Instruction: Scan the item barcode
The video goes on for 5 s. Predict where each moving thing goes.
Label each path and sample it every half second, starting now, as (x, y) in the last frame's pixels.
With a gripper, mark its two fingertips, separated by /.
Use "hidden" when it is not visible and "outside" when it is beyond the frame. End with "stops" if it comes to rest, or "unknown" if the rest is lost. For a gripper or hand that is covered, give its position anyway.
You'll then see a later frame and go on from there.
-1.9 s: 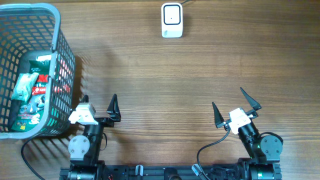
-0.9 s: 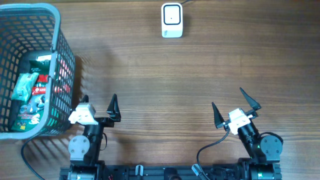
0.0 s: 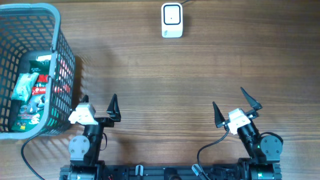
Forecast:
robot's left gripper: (88, 95)/(113, 95) (88, 95)/(113, 95) (88, 95)/(113, 95) (87, 95)/(113, 95) (80, 84)/(109, 85) (66, 58)/(101, 58) (6, 61)/(29, 32) (9, 98)/(11, 66) (19, 114)/(22, 85) (40, 129)/(45, 104) (49, 134)/(54, 110)
robot's right gripper: (215, 102)/(240, 88) (225, 94)/(253, 89) (230, 93)/(258, 90) stops

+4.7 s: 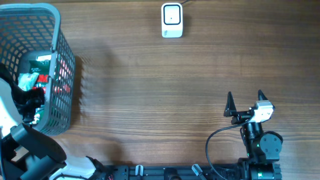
small jar with green lid: (52, 117) hidden hidden (18, 100) (27, 78) (55, 52) (141, 63) (171, 78) (184, 79) (187, 81) (188, 80)
robot's left gripper: (40, 131)/(45, 106) (50, 135)/(55, 111) (52, 128)/(54, 117) (28, 114)/(30, 101) outside (48, 51)/(53, 35) (134, 58)/(147, 50) (169, 76)/(181, 75) (182, 73)/(194, 74) (177, 79)/(200, 81) (98, 42)/(125, 20)

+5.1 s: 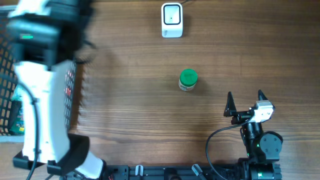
light teal wipes packet: (25, 88) (25, 88) (25, 88) (27, 87) (27, 86) (8, 60) (109, 72) (149, 86) (165, 98) (168, 100) (168, 100)
robot's left gripper: (60, 43)/(78, 11) (14, 93)/(7, 65) (26, 99)/(28, 74) (23, 109)/(23, 86) (25, 90)/(25, 90) outside (111, 61)/(111, 61) (161, 84)/(161, 84) (156, 91)/(168, 93) (96, 41)/(128, 32) (9, 81)/(11, 49)

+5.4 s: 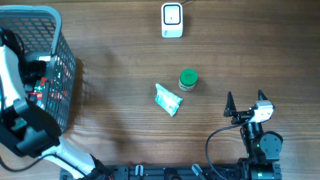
red Nescafe stick sachet: (47, 95) (49, 95) (50, 95) (80, 85) (117, 73) (146, 70) (143, 91) (148, 89) stops
robot's left gripper: (35, 101)/(45, 77) (44, 104)/(53, 83) (53, 101)/(58, 92) (29, 82)/(29, 82) (74, 39)/(74, 39) (146, 73)/(146, 73) (148, 91)/(148, 91) (139, 86)/(158, 88) (62, 6)/outside outside (36, 94)/(18, 78)

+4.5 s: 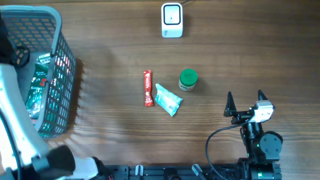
green 3M gloves pouch: (40, 99) (40, 99) (40, 99) (40, 98) (40, 96) (40, 95) (39, 95) (34, 77) (35, 46) (67, 45) (128, 73)
robot's left gripper: outside (36, 94)/(18, 78) (46, 100)/(31, 87) (49, 103)/(46, 101) (38, 95)/(38, 95) (6, 87)/outside (49, 106)/(37, 87) (47, 98)/(47, 98) outside (89, 55)/(89, 55) (121, 72)/(121, 72)

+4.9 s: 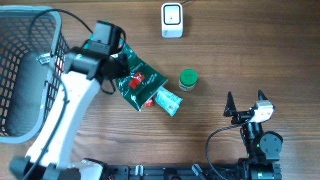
green 3M gloves pouch: (127, 69) (133, 91) (141, 88) stops
robot's left gripper: (119, 67)/(119, 67) (128, 92)/(128, 92) (126, 85)/(150, 83) (59, 43)/(89, 24) outside/(6, 43) (14, 79)/(20, 51) (32, 78)/(40, 56) (52, 73)/(66, 57) (51, 77)/(65, 64) (50, 78)/(67, 63) (55, 74)/(60, 70)

